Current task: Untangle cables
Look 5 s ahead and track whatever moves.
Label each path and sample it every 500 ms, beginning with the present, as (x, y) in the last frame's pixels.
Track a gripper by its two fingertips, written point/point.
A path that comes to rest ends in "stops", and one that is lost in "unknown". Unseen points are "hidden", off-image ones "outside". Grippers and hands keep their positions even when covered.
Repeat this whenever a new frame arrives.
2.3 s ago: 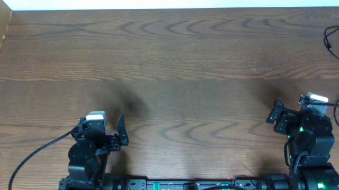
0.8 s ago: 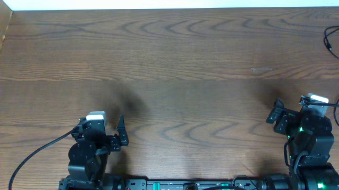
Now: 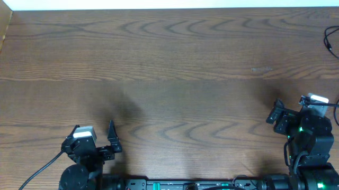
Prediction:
robot's left gripper: (80, 124)/(112, 121) (88, 114)/(118, 111) (93, 113)/(121, 111) (91, 109)/(119, 106) (90, 109)/(118, 105) (92, 108)/(120, 106) stops
robot's right gripper: (277, 100)/(310, 110) (277, 100)/(310, 110) (277, 100)/(310, 110) (277, 100)/(310, 110) (277, 100)/(310, 110) (276, 104)/(309, 113) (273, 122)/(305, 131) (272, 126)/(304, 135) (271, 127)/(303, 135) (269, 113)/(300, 121) (269, 106)/(298, 114)

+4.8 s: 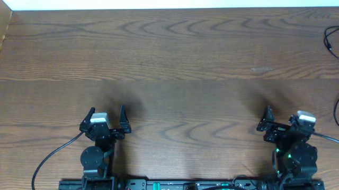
robot's right gripper: (267, 107)/(297, 114) (268, 103)/(297, 109) (265, 104)/(293, 109) (264, 104)/(293, 109) (263, 105)/(294, 108) (262, 105)/(293, 107) (258, 106)/(289, 107) stops

